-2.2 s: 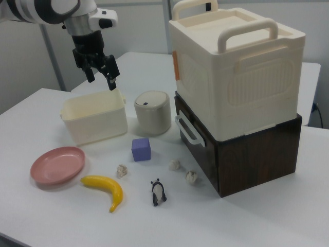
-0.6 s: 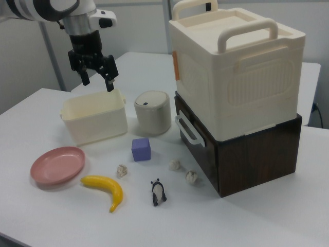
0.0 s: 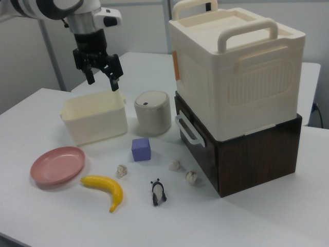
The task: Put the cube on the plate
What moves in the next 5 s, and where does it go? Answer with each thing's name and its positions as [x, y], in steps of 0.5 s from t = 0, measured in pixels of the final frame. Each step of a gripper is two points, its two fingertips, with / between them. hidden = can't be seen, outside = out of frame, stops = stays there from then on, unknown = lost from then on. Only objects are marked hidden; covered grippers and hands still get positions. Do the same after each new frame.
gripper: [115, 90]/[93, 84] [118, 88]/[96, 82] [117, 87]/[95, 82] [117, 87]/[95, 82] [116, 90]/[95, 84] [124, 96]/[102, 92] [132, 109]/[111, 108] [137, 126]/[120, 128] [142, 134]/[125, 137] [145, 146]/[128, 149] [153, 142]/[139, 144]

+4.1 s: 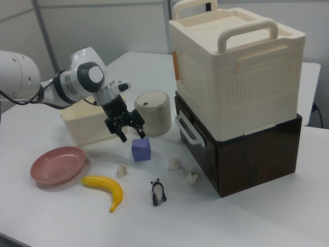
purple cube: [141, 150] [143, 150] [145, 150] [146, 151] [145, 149] [130, 138] [108, 135] [79, 139] [50, 142] [57, 161] [58, 165]
gripper: [143, 137]/[126, 141] [146, 144]/[130, 147] [154, 145]/[140, 147] [154, 149]/[141, 151] [153, 150]/[144, 152] [144, 143]/[136, 144] [109, 132]/[100, 135] [68, 138]/[59, 142] [57, 140]/[46, 145] [56, 137]/[42, 144] [58, 136]/[44, 142]

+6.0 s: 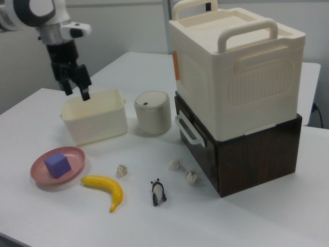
gripper: [87, 100]/[71, 95] [104, 90]/[89, 80] [111, 86]/[91, 76] [111, 89]/[91, 80] [112, 90]/[92, 81] [114, 90]/[94, 81] [114, 90]/[94, 81] [113, 90]/[93, 81] [112, 90]/[92, 80] [109, 89]/[89, 80] [105, 89]/[85, 80]

